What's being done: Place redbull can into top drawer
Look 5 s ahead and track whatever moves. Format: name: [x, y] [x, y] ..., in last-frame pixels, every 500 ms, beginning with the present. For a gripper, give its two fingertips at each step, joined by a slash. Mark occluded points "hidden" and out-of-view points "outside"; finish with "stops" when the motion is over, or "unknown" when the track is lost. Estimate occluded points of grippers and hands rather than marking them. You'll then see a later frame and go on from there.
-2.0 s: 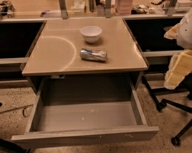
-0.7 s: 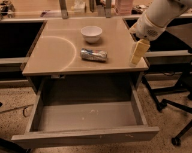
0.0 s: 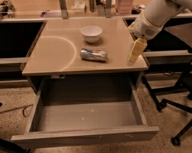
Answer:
robot gripper: [130, 64]/[128, 28] [122, 57]/[120, 25] [115, 53]/[113, 24] [109, 55]/[107, 28] [104, 58]/[104, 31] [102, 60]/[101, 35] [101, 60]/[100, 36] [99, 62]/[98, 39] [97, 63]/[96, 44] [96, 60]/[96, 48] [97, 58]/[97, 48]

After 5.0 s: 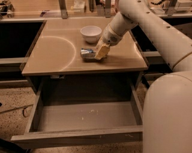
silver and blue Red Bull can: [94, 54] [97, 54] [97, 61] [98, 68] [96, 81] [93, 93] [92, 95] [90, 97] [88, 100] [85, 98] [82, 99]
robot gripper: [97, 58]/[97, 48] [101, 60]/[101, 49] [101, 67]/[101, 55] [102, 74]/[102, 61] [99, 87]/[100, 75] [96, 99]/[97, 87] [95, 101]/[96, 89] [93, 103]/[94, 91] [91, 105]/[93, 94] [87, 103]/[89, 92] [84, 105]/[85, 94]

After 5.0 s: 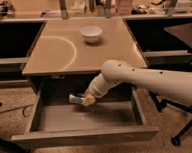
silver and blue Red Bull can: [82, 99] [82, 101] [83, 107] stops
robot gripper: [84, 105]/[85, 94] [84, 106]/[85, 96] [85, 112]/[86, 102] [84, 113]/[86, 103] [84, 113]/[86, 103] [84, 113]/[86, 102] [84, 120]/[89, 98] [86, 120]/[92, 95] [92, 117]/[98, 93] [101, 111]/[114, 82] [106, 104]/[122, 72]

